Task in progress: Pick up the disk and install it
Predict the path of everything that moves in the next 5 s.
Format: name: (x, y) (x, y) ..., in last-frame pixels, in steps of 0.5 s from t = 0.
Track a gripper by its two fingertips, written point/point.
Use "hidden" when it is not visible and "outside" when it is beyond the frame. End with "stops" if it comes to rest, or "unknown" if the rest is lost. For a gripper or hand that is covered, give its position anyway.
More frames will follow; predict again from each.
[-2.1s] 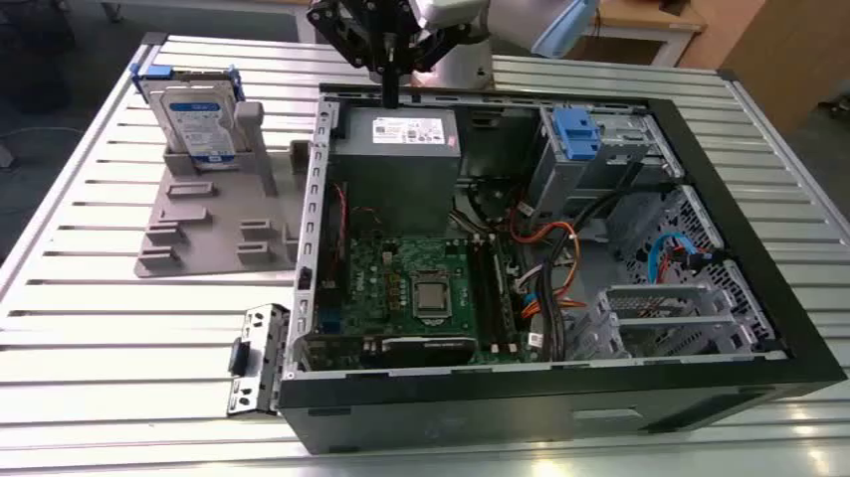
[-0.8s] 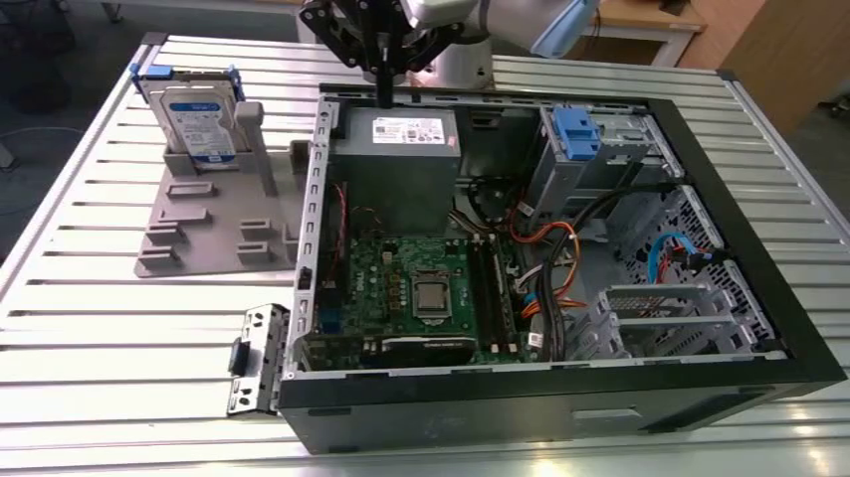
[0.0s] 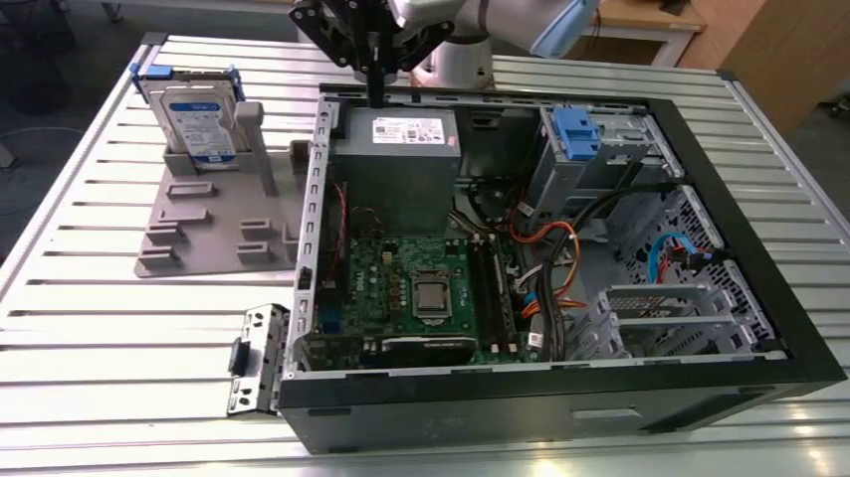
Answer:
gripper: (381, 105)/(381, 105) (377, 105)/(377, 105) (373, 105)/(373, 105) (370, 105)/(369, 105) (366, 105)/(365, 105) (362, 105)/(362, 105) (359, 105)/(359, 105) (356, 105)/(356, 105) (353, 105)/(353, 105) stops

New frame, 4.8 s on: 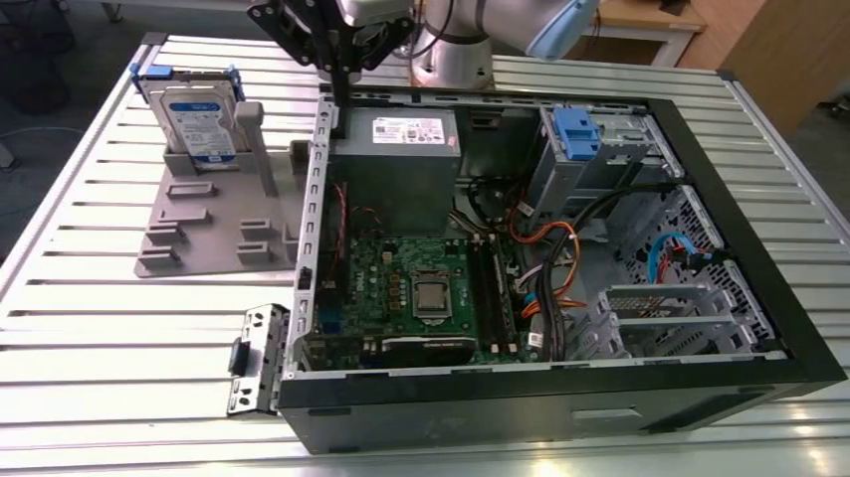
gripper: (349, 104)/(349, 104) (347, 104)/(346, 104) (344, 104)/(344, 104) (341, 103)/(341, 103) (339, 103)/(339, 103) (336, 103)/(336, 103) (335, 103)/(335, 103) (334, 102)/(334, 102) (332, 100)/(332, 100) (326, 97)/(326, 97) (318, 96)/(318, 96)

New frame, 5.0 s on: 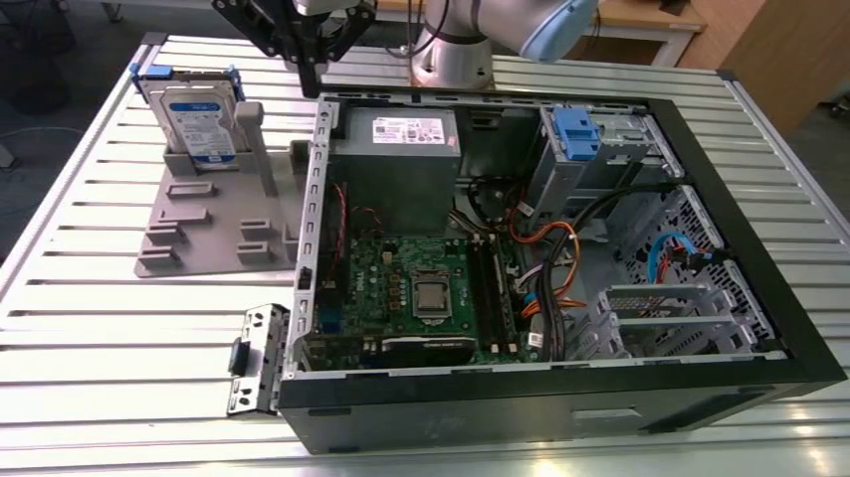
gripper: (318, 96)/(318, 96) (312, 95)/(311, 95) (306, 95)/(306, 95) (301, 96)/(301, 95) (297, 96)/(297, 96) (292, 96)/(292, 96) (288, 96)/(288, 96) (284, 96)/(284, 96) (281, 96)/(280, 96) (276, 96)/(276, 96) (273, 96)/(272, 96)

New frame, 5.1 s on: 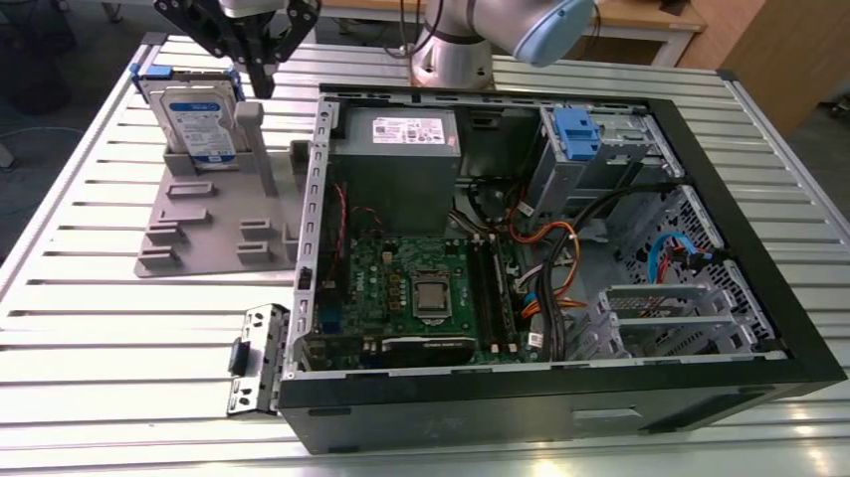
gripper: (272, 96)/(272, 96) (268, 97)/(268, 97) (264, 97)/(264, 97) (261, 97)/(260, 97) (257, 97)/(257, 97) (254, 97)/(253, 97) (249, 97)/(249, 97) (245, 96)/(245, 96) (241, 96)/(240, 96) (237, 96)/(236, 96) (233, 96)/(232, 96)

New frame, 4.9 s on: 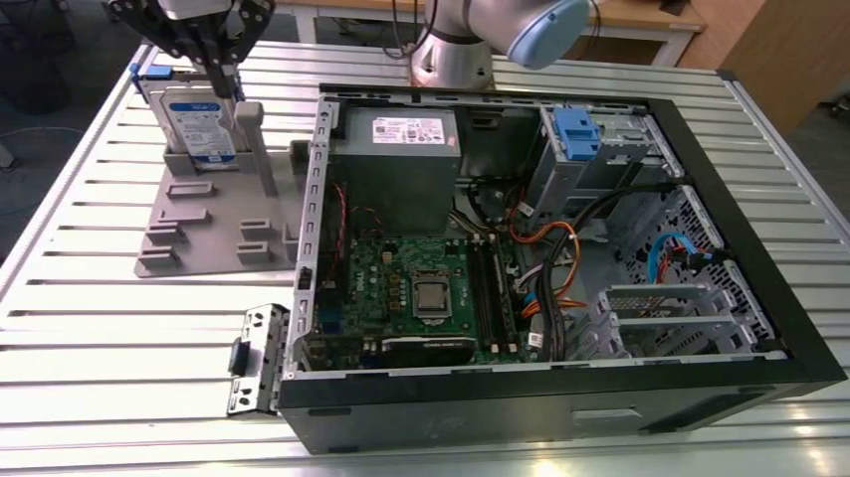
gripper: (233, 96)/(233, 96) (229, 96)/(228, 96) (223, 95)/(223, 95) (216, 95)/(216, 95) (211, 95)/(211, 95) (207, 95)/(207, 95) (205, 94)/(205, 94) (203, 93)/(203, 93) (200, 92)/(200, 92) stops

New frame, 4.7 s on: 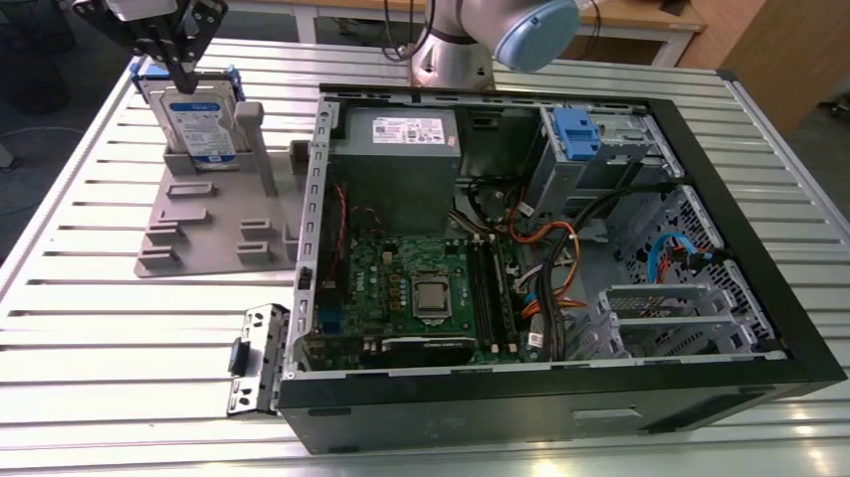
gripper: (195, 92)/(195, 92) (192, 91)/(192, 91) (188, 90)/(188, 90) (184, 90)/(184, 90) stops

